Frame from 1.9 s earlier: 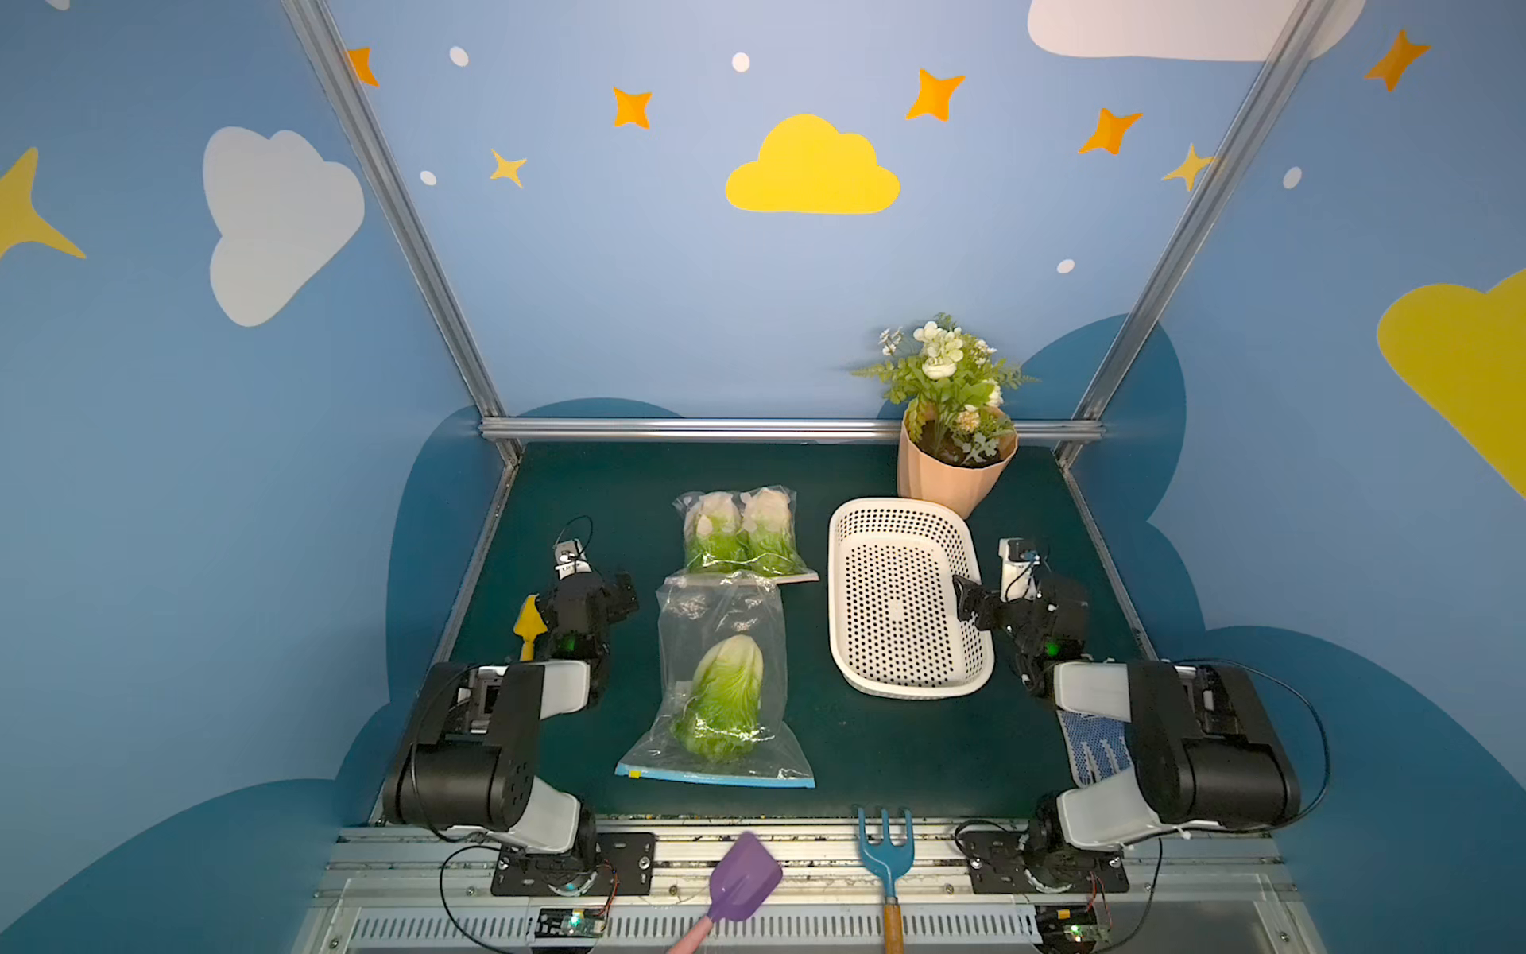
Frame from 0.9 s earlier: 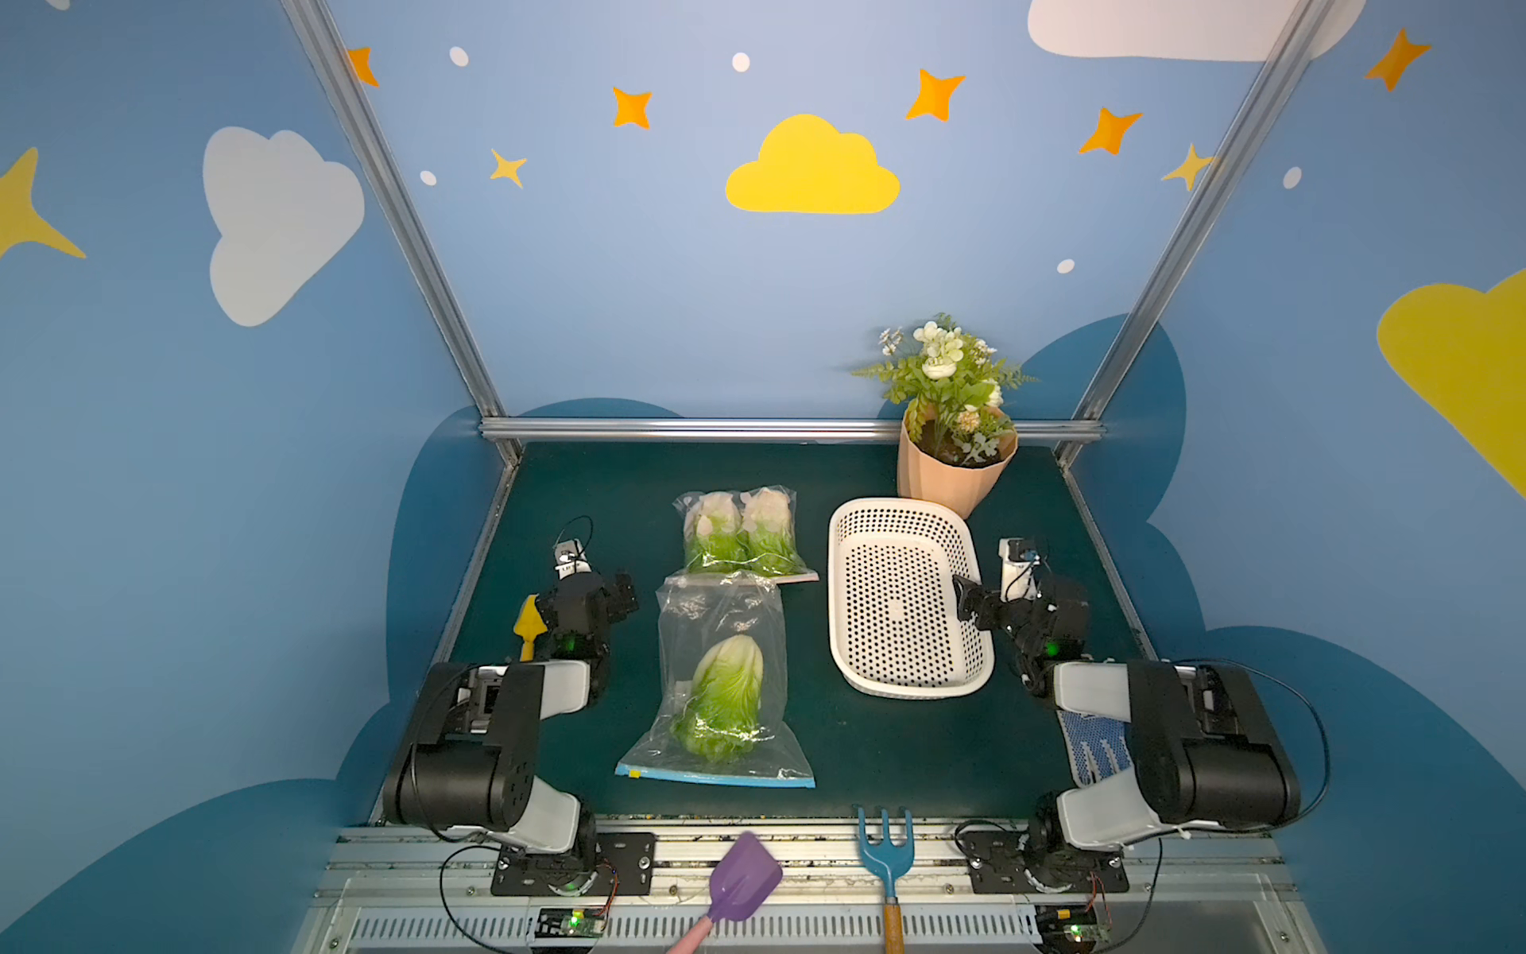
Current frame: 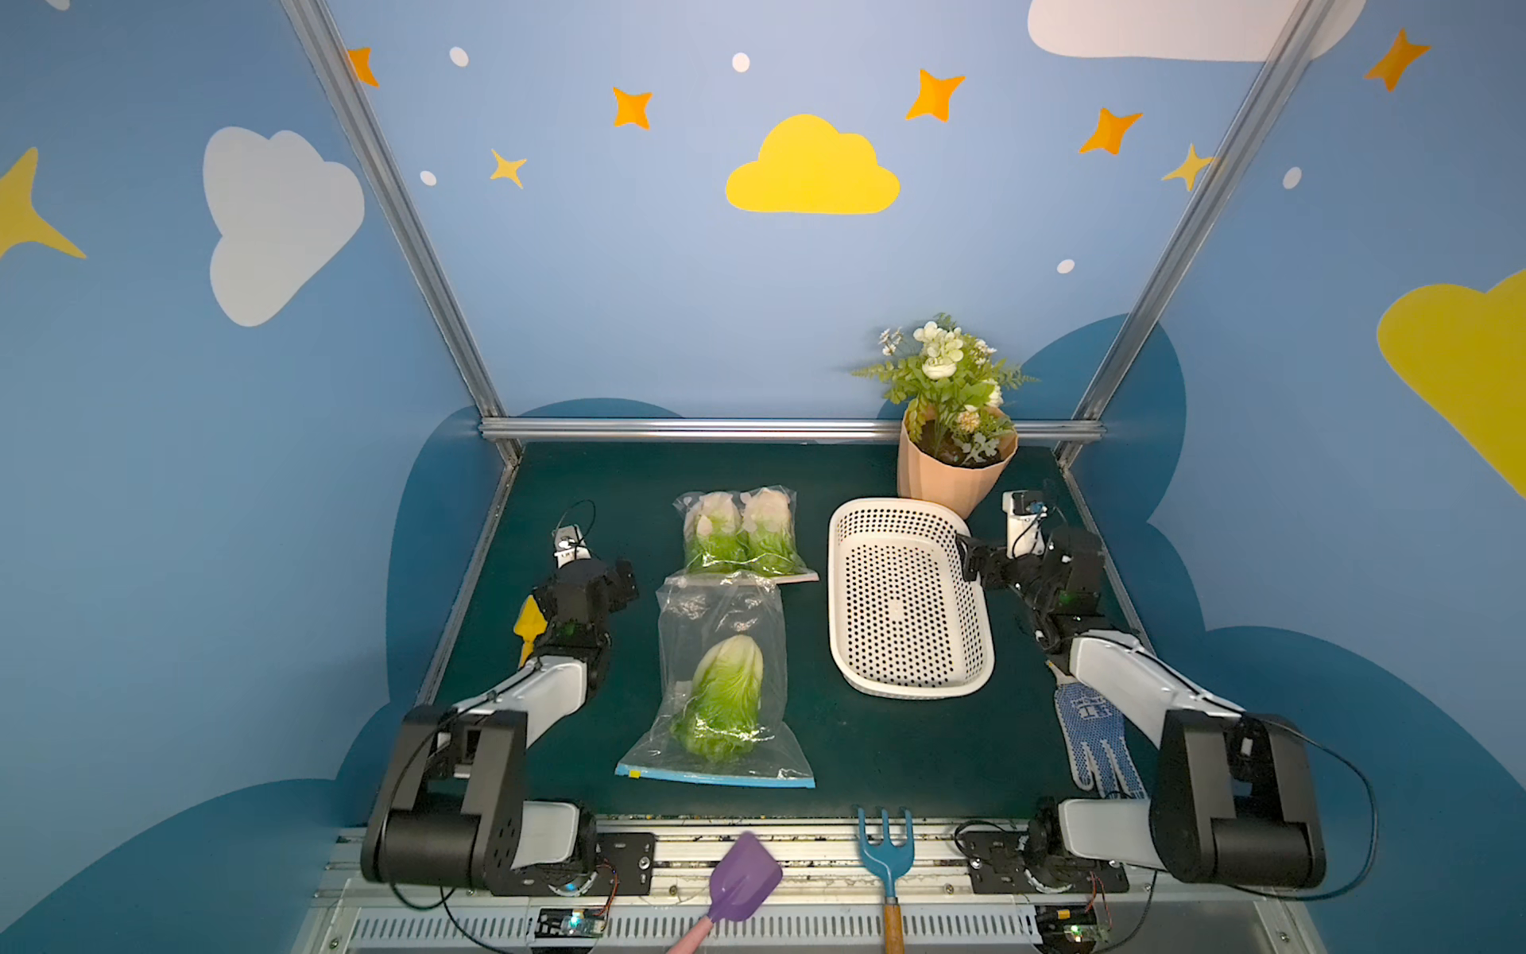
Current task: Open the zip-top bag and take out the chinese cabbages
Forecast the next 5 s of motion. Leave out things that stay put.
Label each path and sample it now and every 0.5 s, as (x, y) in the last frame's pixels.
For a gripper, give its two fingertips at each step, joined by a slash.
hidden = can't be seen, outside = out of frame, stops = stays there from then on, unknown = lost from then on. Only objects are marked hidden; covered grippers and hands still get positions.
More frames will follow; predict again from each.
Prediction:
clear zip-top bag with one cabbage: (718, 684) (718, 684) (718, 684) (718, 684) (718, 684) (718, 684) (720, 679) (720, 675) (722, 646) (730, 607) (738, 583)
robot's left gripper: (557, 574)/(615, 558) (552, 510)/(616, 496) (566, 581)/(629, 573) (566, 609)/(623, 593) (566, 609)/(621, 592) (566, 609)/(621, 592) (568, 609)/(624, 592) (568, 610)/(623, 593) (566, 602)/(621, 586) (591, 561)/(642, 559) (615, 535)/(662, 542)
robot's right gripper: (958, 538)/(1007, 531) (912, 529)/(954, 510) (792, 657)/(801, 639) (734, 795)/(735, 773) (721, 802)/(721, 782) (715, 784)/(715, 753) (716, 785)/(716, 752) (717, 753)/(717, 753) (730, 676)/(730, 676) (742, 608)/(742, 608) (754, 559)/(754, 558)

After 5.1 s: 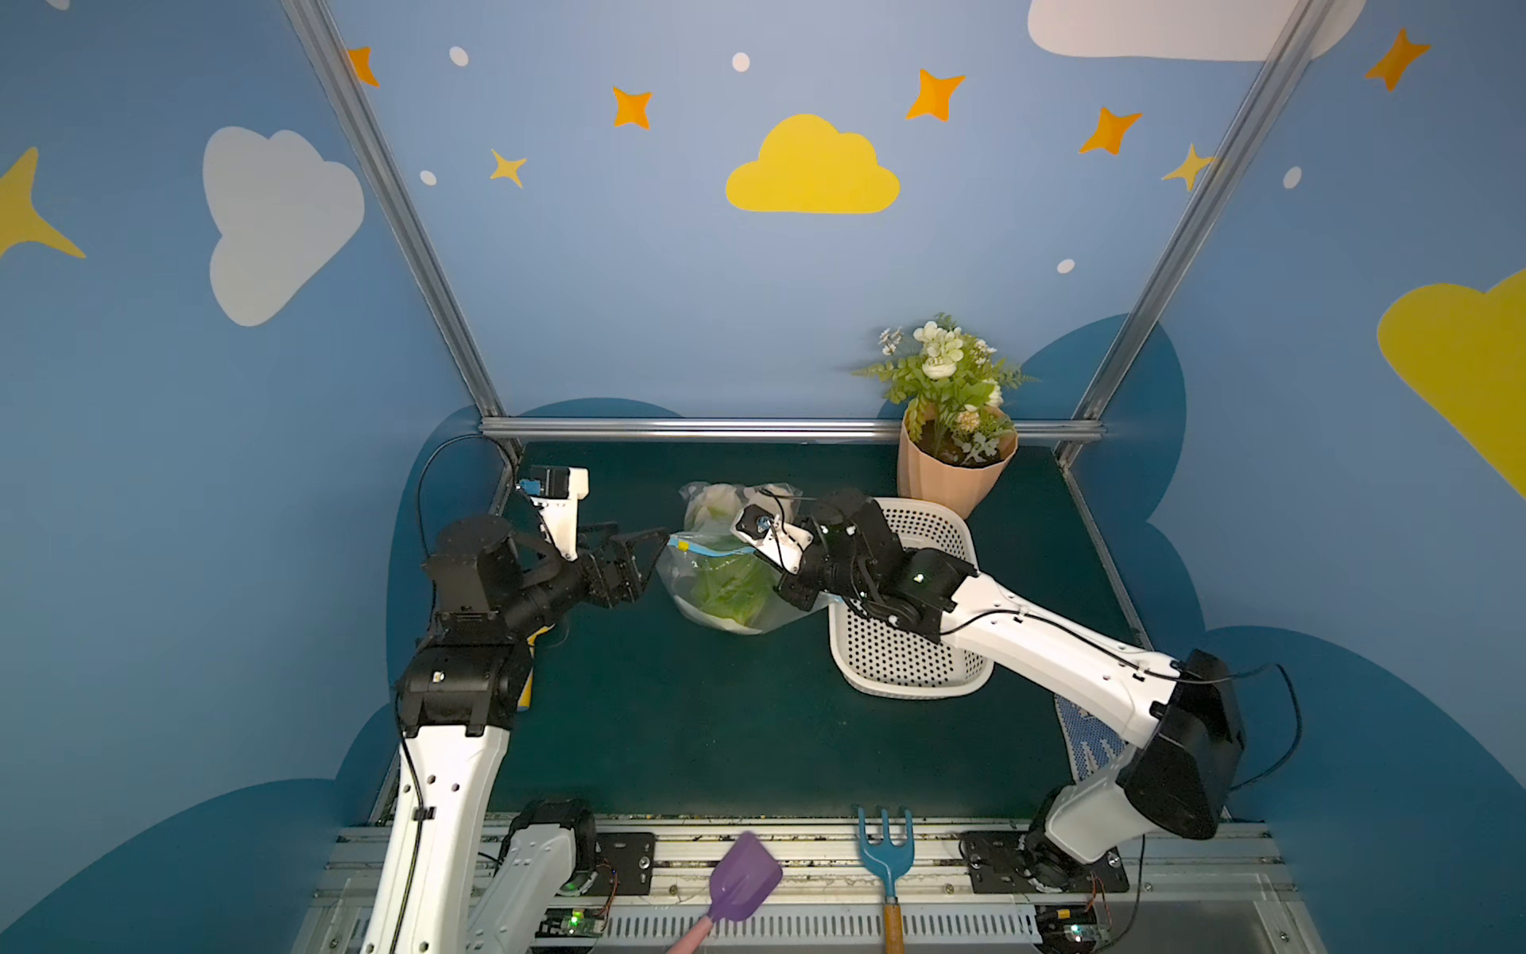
robot's left gripper: (619, 525)/(664, 533) (634, 495)/(675, 505) (658, 520)/(692, 531) (677, 503)/(697, 508) (699, 519)/(712, 524) (689, 533)/(703, 540) (687, 539)/(697, 544) (687, 544)/(693, 547) stops

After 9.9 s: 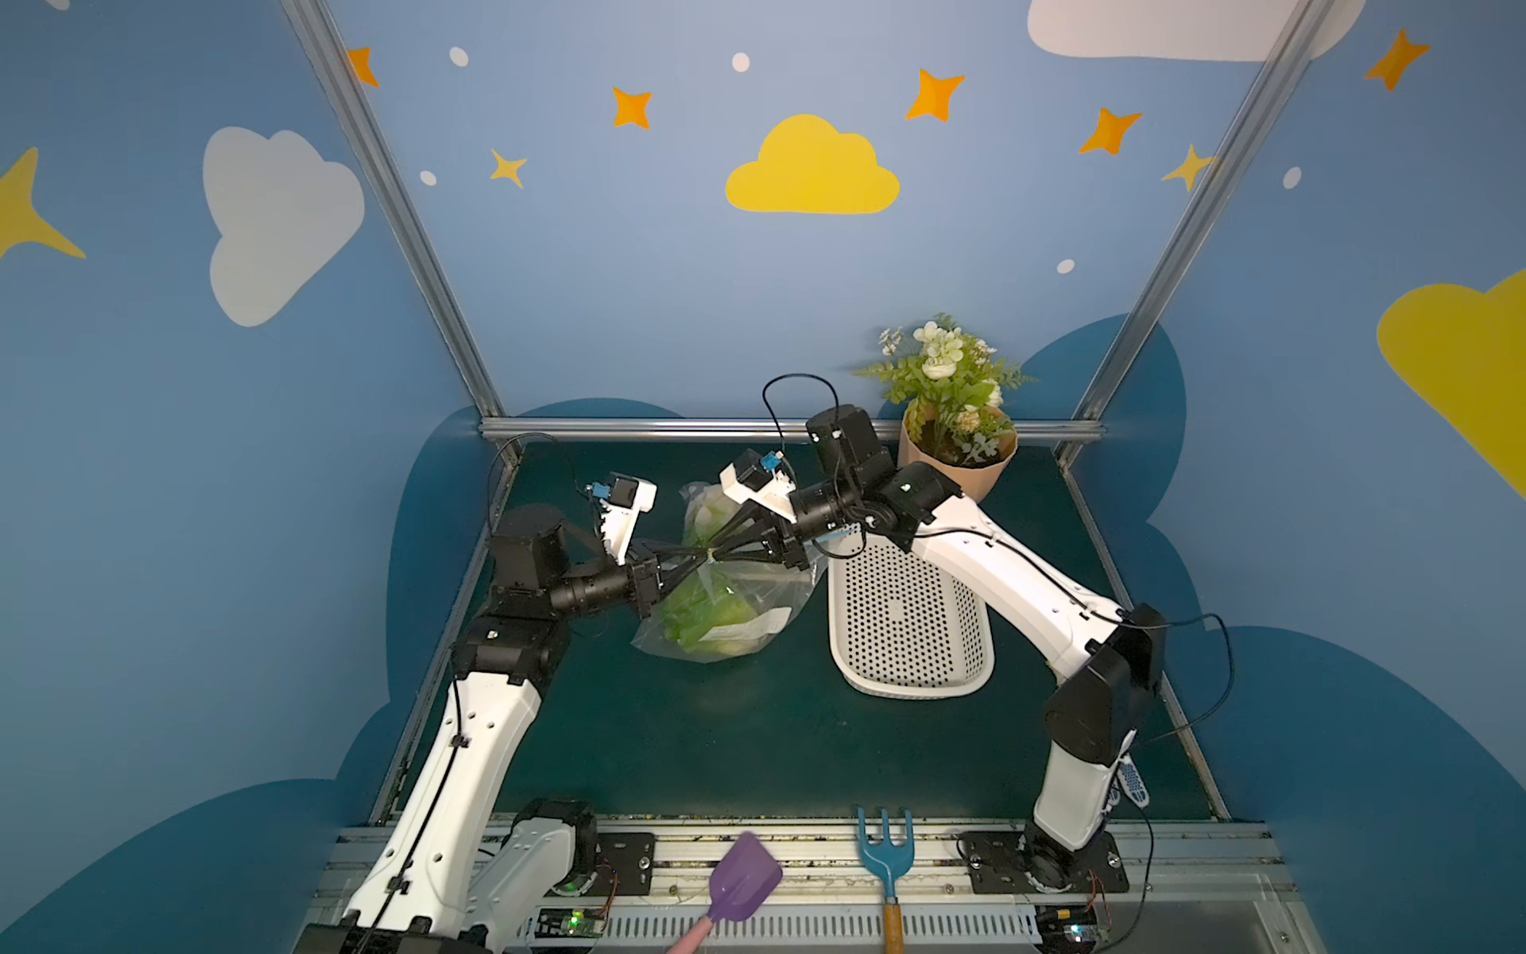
robot's left gripper: (704, 553)/(705, 553) (707, 555)/(707, 555) (707, 555)/(707, 556) (707, 555)/(707, 556) (707, 556)/(707, 556) (703, 556)/(703, 556) (699, 557)/(699, 557) (685, 554)/(685, 554) (667, 551)/(667, 551) (657, 550)/(657, 550) (650, 549)/(650, 549)
robot's right gripper: (714, 556)/(713, 547) (712, 557)/(710, 549) (712, 558)/(710, 549) (713, 560)/(712, 553) (714, 558)/(713, 556) (718, 558)/(718, 556) (734, 558)/(733, 556) (760, 554)/(760, 552) (778, 556)/(778, 555) (796, 558)/(797, 557) (811, 559)/(811, 557)

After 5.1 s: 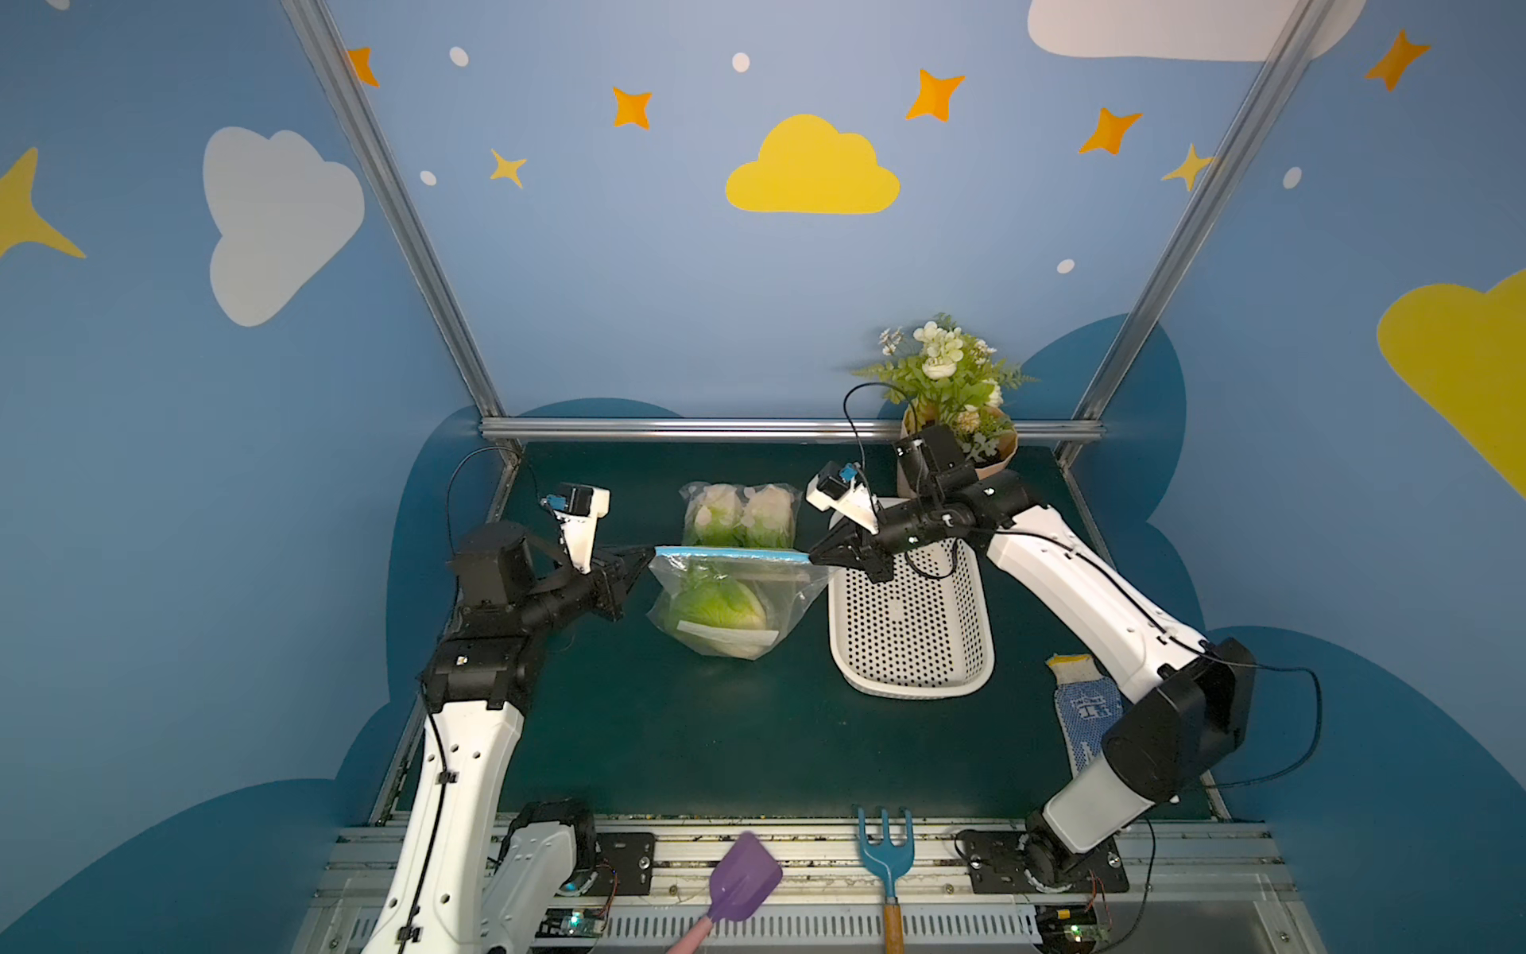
robot's left gripper: (649, 549)/(650, 549) (648, 548)/(649, 548) (647, 548)/(648, 548) (655, 546)/(655, 546) (676, 554)/(677, 555) (691, 589)/(694, 591) (715, 610)/(719, 613) (737, 610)/(761, 633) (672, 576)/(714, 603) (655, 547)/(698, 563) (715, 565)/(736, 573)
robot's right gripper: (813, 559)/(813, 557) (825, 563)/(825, 562) (834, 564)/(834, 562) (835, 564)/(835, 563) (823, 557)/(824, 556) (796, 517)/(796, 515) (759, 486)/(760, 484) (752, 473)/(753, 471) (761, 501)/(761, 500) (779, 520)/(779, 518) (805, 543)/(805, 541)

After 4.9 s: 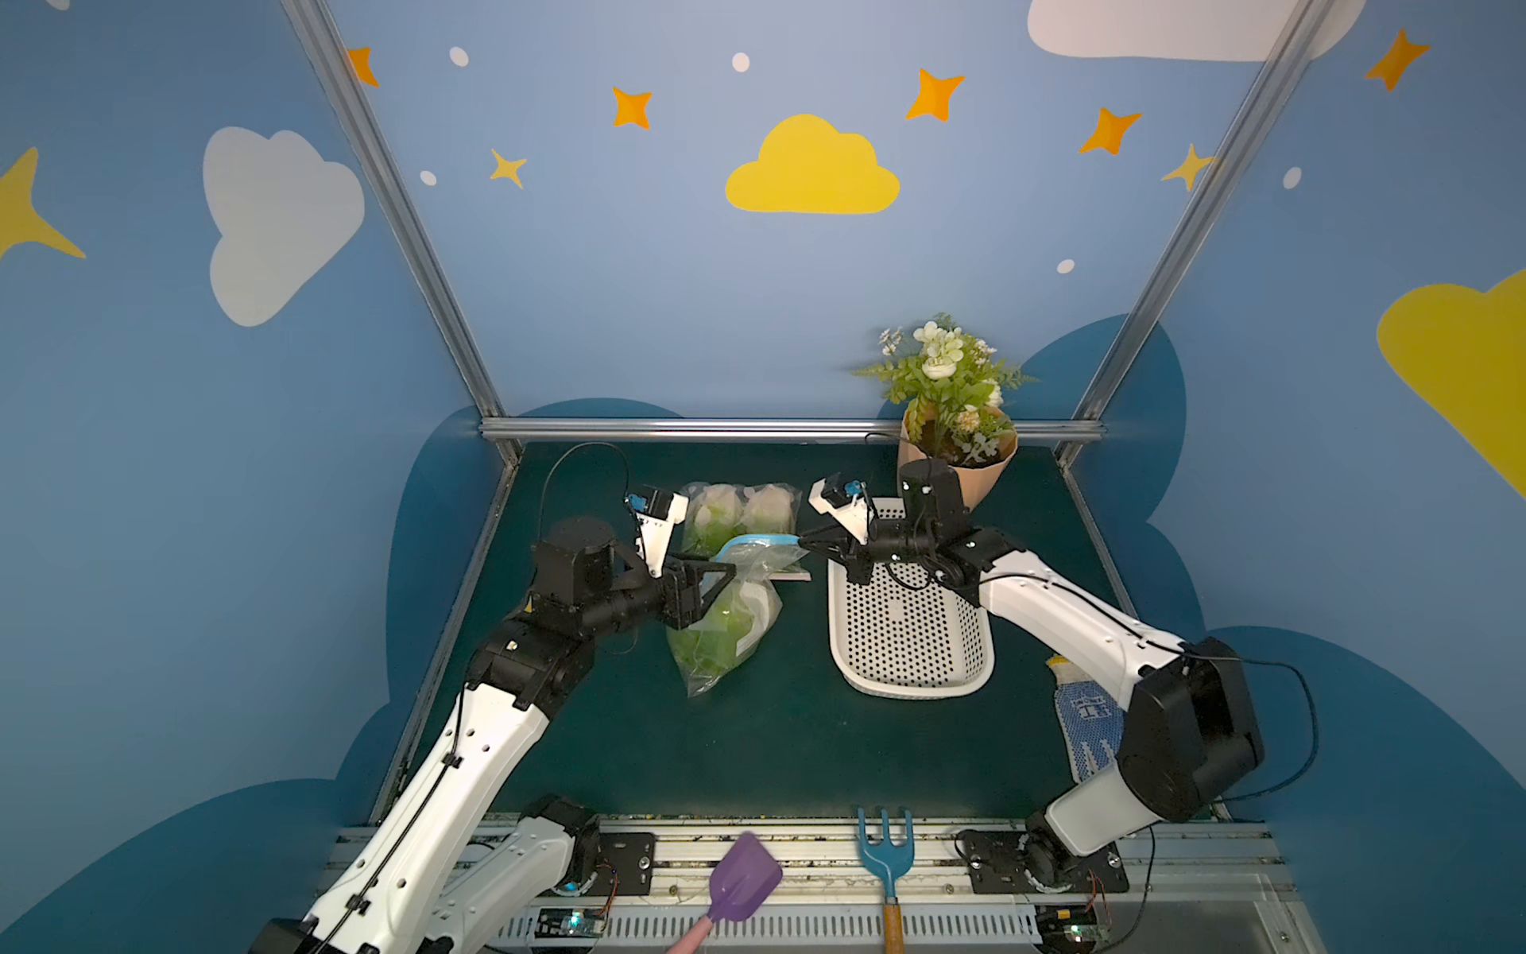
clear zip-top bag with one cabbage: (734, 611) (741, 613) (752, 619) (763, 625) (768, 625) (770, 629) stops
robot's left gripper: (709, 560)/(733, 569) (754, 590)/(764, 594) (790, 611)/(797, 612) (809, 613)/(814, 614) (818, 619)/(821, 620) (821, 624)/(824, 625) (833, 634)/(848, 640) (820, 653)/(839, 660) stops
robot's right gripper: (801, 542)/(801, 540) (817, 533)/(818, 532) (817, 531)/(835, 512) (848, 529)/(875, 517) (842, 586)/(866, 584) (838, 592)/(859, 593) (840, 599)/(859, 602) stops

